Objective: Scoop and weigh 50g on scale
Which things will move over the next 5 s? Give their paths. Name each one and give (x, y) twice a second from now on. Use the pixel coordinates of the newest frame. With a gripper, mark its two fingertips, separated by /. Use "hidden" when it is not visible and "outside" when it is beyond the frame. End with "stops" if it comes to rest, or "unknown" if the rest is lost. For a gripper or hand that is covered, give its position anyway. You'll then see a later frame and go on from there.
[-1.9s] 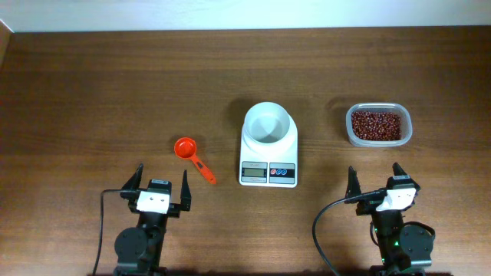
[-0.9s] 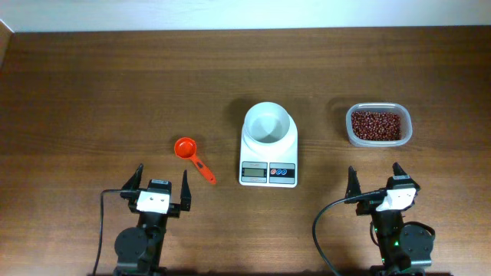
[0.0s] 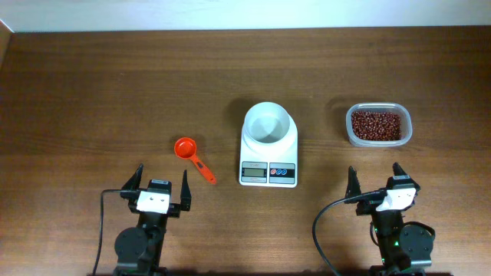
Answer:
robot's left gripper: (143, 165)/(185, 171) (143, 165)/(184, 171) (143, 165)/(184, 171) (143, 165)/(184, 171) (143, 156)/(188, 167) (177, 124)/(214, 149) (170, 129)/(207, 136) (147, 131)/(186, 125) (146, 142)/(179, 131) (164, 159)/(183, 148) (172, 152)/(181, 147)

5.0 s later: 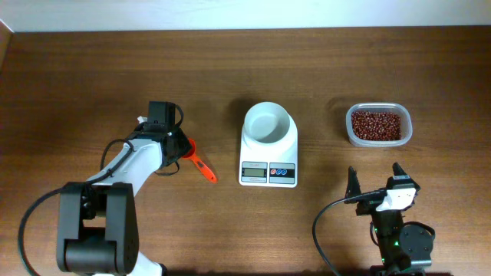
orange measuring scoop: (193, 158) (193, 153) (189, 148) (189, 153) (202, 161) (215, 169) (227, 176) (236, 183) (252, 185) (293, 173) (335, 161)
robot's left gripper: (172, 152)/(181, 147) (177, 153)/(177, 153) (167, 145)/(167, 145) (168, 158)/(168, 158) (170, 160)/(170, 160) (201, 172)/(201, 172) (213, 182)/(213, 182) (220, 184)/(220, 184) (206, 196)/(230, 170) (195, 188)/(223, 162) (195, 188)/(223, 162)
robot's right gripper: (352, 168)/(393, 164) (352, 168)/(393, 164) (352, 168)/(393, 164) (321, 188)/(331, 182) (314, 171)/(328, 179) (268, 185)/(287, 184) (239, 181)/(247, 181) (243, 179)/(246, 179) (251, 193)/(252, 193) (292, 195)/(292, 195) (322, 172)/(323, 172)

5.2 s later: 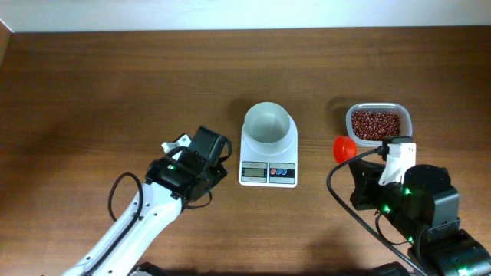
orange measuring scoop: (352, 156) (353, 151) (354, 149) (351, 148) (345, 147) (340, 146) (336, 145) (337, 146) (337, 146) (338, 146) (357, 144)
robot's left gripper: (207, 176)/(210, 173) (264, 169)/(264, 169) (274, 171)/(274, 171) (274, 171)/(274, 171) (228, 157)/(257, 165) (198, 137)/(232, 164) (201, 147)/(228, 180) (198, 143)/(213, 181) (205, 143)/(218, 181) stops
robot's right gripper: (353, 162)/(353, 162) (358, 156)/(358, 156) (351, 152)/(351, 152) (351, 152)/(351, 152) (353, 138)/(354, 138) (336, 144)/(337, 144) (337, 146)/(337, 146) (337, 147)/(337, 147) (337, 148)/(337, 148) (337, 148)/(337, 148) (354, 144)/(354, 144)

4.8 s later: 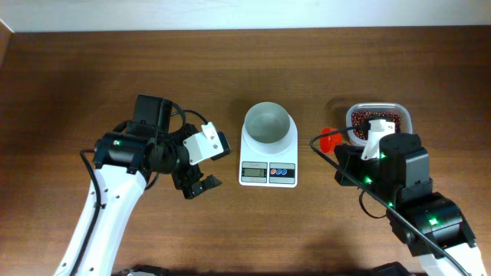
orange measuring scoop: (338, 146) hidden hidden (387, 124) (389, 126) (392, 127) (394, 128) (394, 129) (389, 125) (377, 119) (356, 114)
robot's right gripper: (338, 148)/(338, 148) (382, 125)/(382, 125) (390, 121)/(390, 121) (388, 128)/(388, 128) (396, 128)/(396, 128) (398, 129)/(398, 129) (399, 129)/(400, 129) (402, 131)/(402, 131) (400, 129)/(400, 129) (398, 125)/(398, 125) (345, 118)/(345, 119)

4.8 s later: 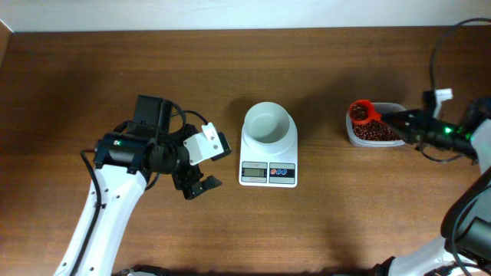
orange measuring scoop: (370, 115) (335, 113) (299, 111) (285, 111) (284, 111) (285, 110) (283, 112) (282, 112) (281, 110) (274, 115) (274, 114)
robot's right gripper: (381, 118)/(381, 118) (310, 115)/(310, 116) (294, 110)/(294, 110) (295, 110)/(295, 110) (294, 110)/(294, 110) (294, 110)/(294, 110) (293, 110)/(293, 110) (292, 113)/(292, 113) (292, 112)/(292, 112) (284, 115)/(284, 115) (284, 115)/(284, 115)

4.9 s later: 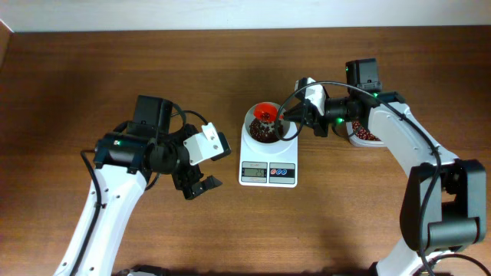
orange measuring scoop: (274, 114) (275, 110) (341, 120) (396, 125) (389, 132) (378, 133) (374, 132) (380, 129) (387, 127) (397, 128) (384, 116)
robot's right gripper: (284, 115)/(284, 115) (287, 113)/(287, 112) (351, 116)/(351, 116) (410, 126)/(410, 126) (387, 129)/(387, 129) (371, 131)/(371, 131) (366, 130)/(366, 130) (369, 130)/(369, 130) (391, 128)/(391, 128) (404, 130)/(404, 130) (400, 120)/(400, 120)

